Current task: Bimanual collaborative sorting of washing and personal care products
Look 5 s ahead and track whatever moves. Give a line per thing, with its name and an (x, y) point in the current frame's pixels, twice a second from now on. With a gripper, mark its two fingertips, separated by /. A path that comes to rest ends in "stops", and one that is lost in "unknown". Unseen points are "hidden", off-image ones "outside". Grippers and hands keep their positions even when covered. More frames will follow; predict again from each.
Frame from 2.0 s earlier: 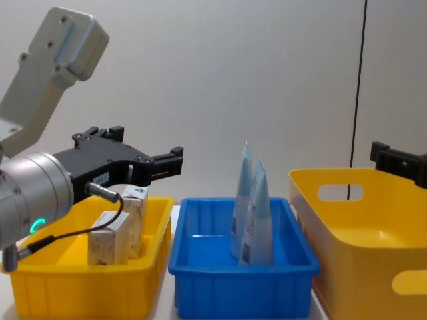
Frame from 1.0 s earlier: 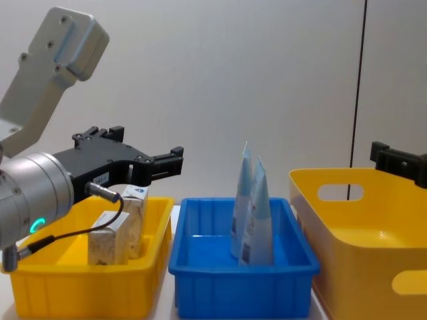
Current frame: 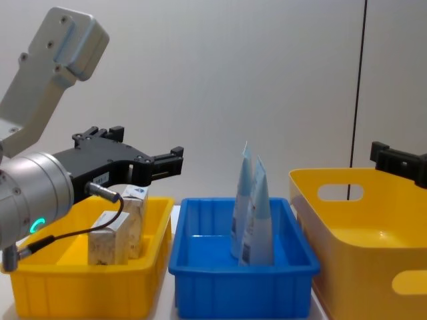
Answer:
left gripper: (118, 133)/(178, 154) (118, 133)/(178, 154) (118, 133)/(178, 154) (118, 135)/(178, 156) (107, 158)/(168, 176) (93, 183)/(154, 197) (78, 199)/(140, 210) (70, 214)/(131, 223) (70, 224)/(130, 232) (72, 229)/(133, 235) (74, 233)/(135, 239)

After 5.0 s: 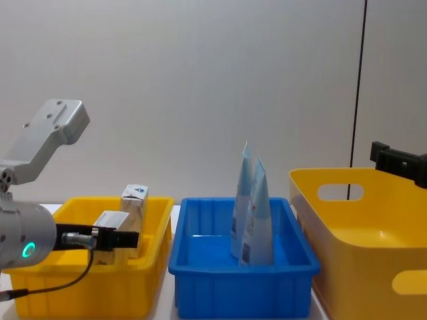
white patterned tissue pack: (109, 247) (109, 247) (109, 247) (108, 247) (107, 247) (112, 238) (124, 217) (136, 196) (158, 188) (187, 195) (216, 219)
left gripper: (74, 233)/(135, 239) (77, 233)/(136, 239) (79, 233)/(137, 239) (87, 233)/(132, 237) (95, 232)/(126, 235) (105, 221)/(127, 224) (117, 194)/(138, 200) (128, 168)/(149, 176) (149, 154)/(171, 168) (175, 157)/(200, 174) (205, 175)/(228, 198)

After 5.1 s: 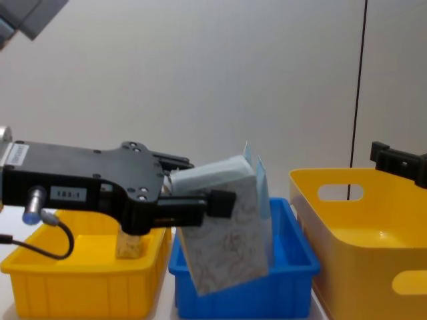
white patterned tissue pack: (222, 225) (237, 253) (245, 268) (248, 272) stops
left gripper: (211, 179)/(234, 204) (232, 202)/(252, 232) (241, 214)/(261, 246) (243, 218)/(263, 250) stops
right gripper: (374, 151)/(426, 143) (374, 151)/(426, 143) (374, 151)/(426, 143) (374, 151)/(426, 143) (373, 151)/(426, 142) (364, 150)/(419, 140) (359, 160)/(403, 141) (368, 189)/(395, 153) (387, 244)/(390, 185) (401, 312)/(382, 229) (360, 309)/(355, 229)

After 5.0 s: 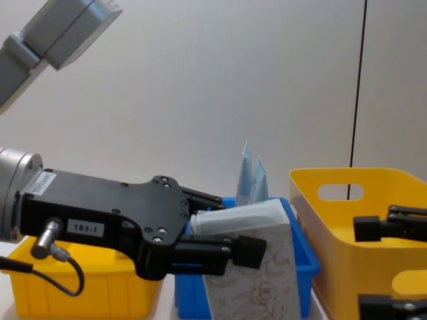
white patterned tissue pack: (248, 273) (248, 273) (248, 273) (248, 273) (248, 273) (248, 275) (247, 277) (248, 277) (254, 279) (290, 274) (326, 240)
left gripper: (244, 219)/(264, 252) (244, 219)/(264, 252) (244, 219)/(264, 252) (244, 219)/(264, 252) (244, 219)/(264, 252) (244, 219)/(265, 253) (245, 219)/(265, 253) (254, 211)/(268, 267) (248, 206)/(267, 273) (222, 177)/(244, 232) (200, 152)/(227, 196)
right gripper: (360, 309)/(355, 229) (325, 313)/(324, 237) (290, 318)/(293, 245) (263, 319)/(269, 250) (246, 319)/(255, 252) (241, 317)/(250, 262) (239, 313)/(247, 275) (238, 313)/(246, 275) (244, 315)/(253, 277) (280, 304)/(287, 269) (314, 264)/(321, 237)

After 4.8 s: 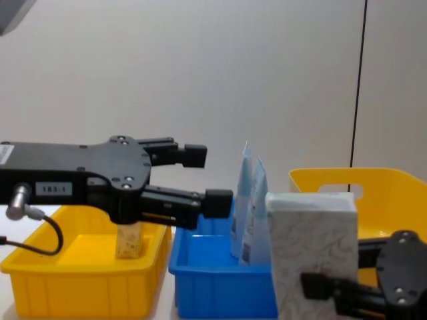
white patterned tissue pack: (314, 260) (345, 211) (377, 151) (398, 115) (399, 115) (393, 127) (382, 145) (383, 167) (381, 190) (354, 239) (354, 240)
left gripper: (206, 157)/(232, 204) (191, 145)/(221, 184) (187, 143)/(218, 180) stops
right gripper: (303, 285)/(309, 255) (331, 232)/(339, 211) (358, 170)/(372, 157) (382, 131)/(400, 124) (383, 130)/(402, 125) (376, 143)/(396, 139) (366, 160)/(386, 157) (368, 181)/(388, 177) (367, 190)/(402, 185) (358, 195)/(410, 184) (356, 196)/(410, 184)

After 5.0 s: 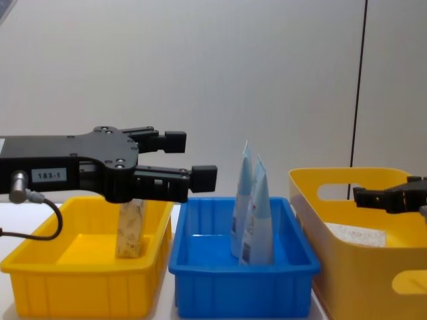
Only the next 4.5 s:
right gripper: (356, 196)/(410, 184) (329, 189)/(382, 176) (302, 182)/(354, 168) (276, 181)/(329, 166) (253, 186)/(305, 168) (240, 198)/(293, 176) (233, 203)/(284, 181) (228, 206)/(277, 185) (232, 204)/(271, 188) (241, 200)/(261, 192)

